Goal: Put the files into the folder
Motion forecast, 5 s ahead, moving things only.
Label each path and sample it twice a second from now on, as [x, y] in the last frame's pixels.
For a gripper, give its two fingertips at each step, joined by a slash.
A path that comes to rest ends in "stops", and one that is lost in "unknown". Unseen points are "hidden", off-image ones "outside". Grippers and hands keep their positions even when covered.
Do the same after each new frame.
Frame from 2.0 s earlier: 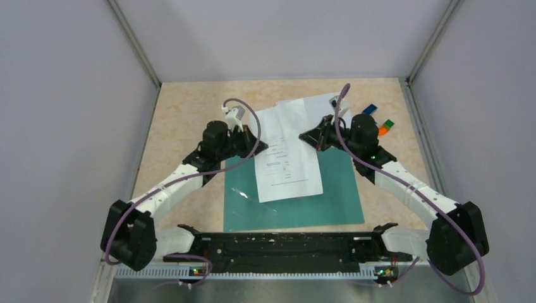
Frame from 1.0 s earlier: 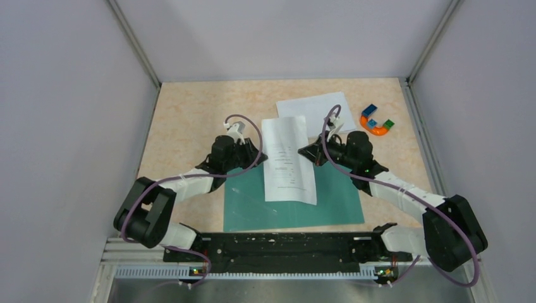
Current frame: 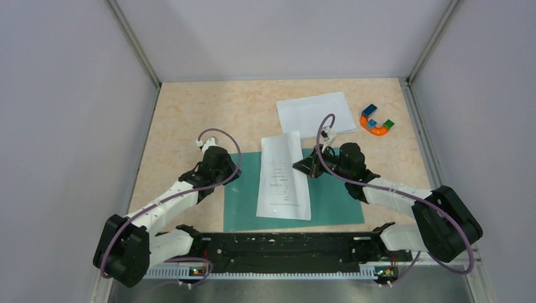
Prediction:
printed white sheet: [283, 176] [280, 183] [279, 187] [277, 185] [271, 182] [264, 185] stops
robot's left gripper: [235, 174]/[240, 171] [218, 190]/[220, 188] [220, 197]/[220, 196] [224, 195]/[224, 195] [226, 194]/[226, 194] stops
robot's right gripper: [293, 165]/[293, 164] [290, 171]/[291, 171] [291, 177]/[294, 177] [287, 181]/[287, 181] [284, 170]/[284, 170] [275, 179]/[275, 179] stops

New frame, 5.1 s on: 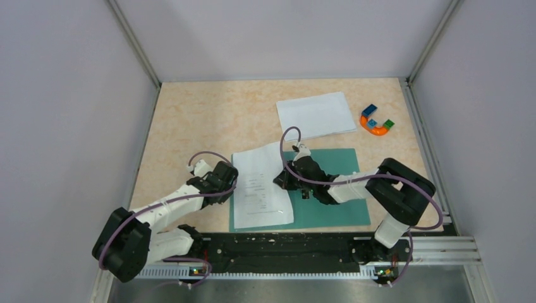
printed white sheet: [260, 186] [262, 189] [261, 190] [261, 190] [262, 191] [262, 192] [262, 192] [259, 191] [249, 189] [241, 187] [241, 187]
open green folder: [299, 190] [299, 190] [299, 190] [300, 191] [300, 191] [300, 191] [300, 191] [297, 190] [286, 188] [278, 187] [278, 187]
robot's left gripper: [229, 192]/[229, 192] [229, 192]/[229, 192] [230, 192]/[230, 192] [230, 192]/[230, 192] [226, 186]/[231, 183] [256, 177]/[262, 175] [268, 180]/[274, 179] [266, 181]/[271, 179] [261, 174]/[267, 172] [256, 162]/[264, 159] [257, 91]/[268, 86]
robot's right gripper: [274, 180]/[274, 180] [276, 183]/[276, 183] [274, 184]/[274, 184] [274, 185]/[275, 185] [276, 180]/[288, 181] [298, 176]/[310, 176] [303, 182]/[311, 182] [303, 183]/[306, 183] [291, 182]/[293, 182] [277, 171]/[295, 175] [331, 122]/[345, 136]

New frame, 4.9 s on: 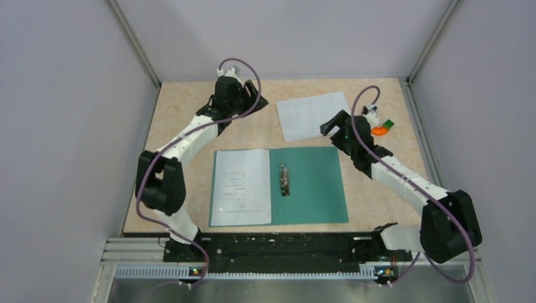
robot's left gripper: [256, 107]/[267, 102] [266, 89]/[276, 85] [271, 90]/[280, 85] [276, 96]/[282, 92] [278, 101]/[281, 100] [281, 108]/[283, 107] [284, 116]/[285, 116] [279, 124]/[280, 124] [274, 125]/[280, 122] [284, 103]/[295, 100] [289, 110]/[300, 106]
robot's right gripper: [322, 126]/[337, 139] [330, 127]/[341, 143] [327, 124]/[337, 139] [325, 117]/[335, 132] [322, 113]/[333, 128] [320, 112]/[331, 126] [318, 111]/[328, 124] [324, 115]/[337, 128] [326, 117]/[342, 127] [328, 124]/[343, 137] [326, 122]/[339, 137]

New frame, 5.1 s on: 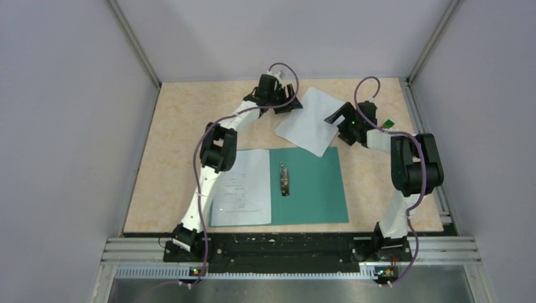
blank white paper stack: [314, 121] [314, 119] [312, 117] [308, 110] [303, 93] [303, 98] [304, 106] [306, 117] [305, 131] [306, 153] [306, 175]
robot's left gripper: [291, 111]/[302, 108] [295, 116]/[307, 115] [298, 122]/[306, 120] [300, 116]/[300, 116] [295, 94]/[295, 94] [292, 105]/[292, 105] [292, 110]/[292, 110] [295, 119]/[295, 119] [268, 139]/[277, 133] [234, 181]/[239, 178] [232, 183]/[237, 180]
robot's right gripper: [325, 121]/[338, 136] [318, 113]/[331, 127] [314, 113]/[326, 125] [314, 115]/[327, 127] [322, 100]/[333, 109] [323, 95]/[326, 100] [313, 104]/[315, 107] [307, 112]/[308, 113] [307, 128]/[308, 128] [273, 137]/[274, 137] [313, 180]/[313, 180]

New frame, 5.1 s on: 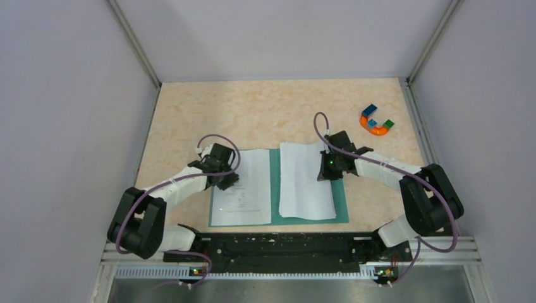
robot's left gripper: [232, 183]/[237, 180] [240, 180]/[247, 176] [269, 175]/[276, 172] [276, 166]/[283, 164] [279, 165]/[282, 164] [282, 164]/[282, 164] [281, 164]/[282, 164] [281, 164]/[282, 164] [277, 165]/[278, 165] stops
robot's right gripper: [318, 178]/[319, 178] [325, 173]/[325, 173] [324, 175]/[324, 175] [325, 175]/[325, 174] [326, 173]/[326, 173] [324, 174]/[324, 174] [326, 176]/[326, 176] [322, 175]/[322, 175] [318, 175]/[318, 175] [310, 174]/[322, 172] [311, 171]/[332, 170]

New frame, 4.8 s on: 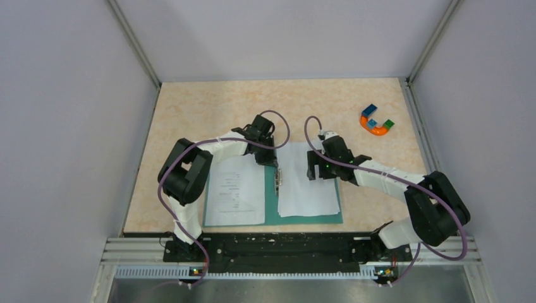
robot's right gripper: [309, 174]/[328, 171] [316, 167]/[337, 169] [317, 152]/[337, 157] [312, 150]/[332, 155] [308, 151]/[328, 155] [313, 152]/[333, 157] [320, 172]/[341, 178] [321, 182]/[343, 188] [319, 189]/[341, 194] stops

